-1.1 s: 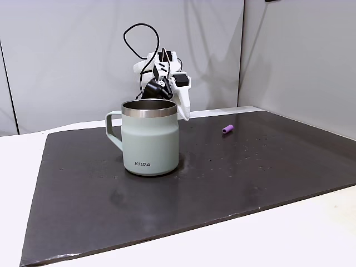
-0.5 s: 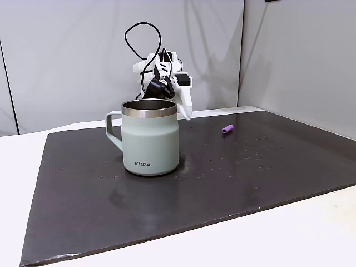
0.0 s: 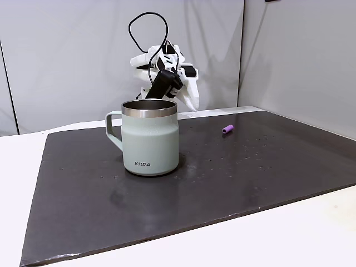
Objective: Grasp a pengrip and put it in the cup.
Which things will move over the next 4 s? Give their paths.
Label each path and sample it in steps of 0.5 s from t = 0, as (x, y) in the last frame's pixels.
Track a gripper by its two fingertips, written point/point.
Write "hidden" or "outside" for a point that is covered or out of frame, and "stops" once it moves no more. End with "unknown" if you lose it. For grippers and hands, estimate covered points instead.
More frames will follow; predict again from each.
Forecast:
purple pen grip: (228, 129) (228, 129) (228, 129) (228, 129) (228, 129) (222, 121) (200, 98) (163, 72) (147, 68)
white robot gripper: (195, 111)/(197, 109) (207, 114)/(214, 112) (220, 117)/(230, 115) (225, 119)/(239, 118) (221, 126)/(235, 127) (216, 122)/(225, 124) (197, 100)/(201, 100) (161, 77)/(163, 73) (146, 74)/(146, 68)

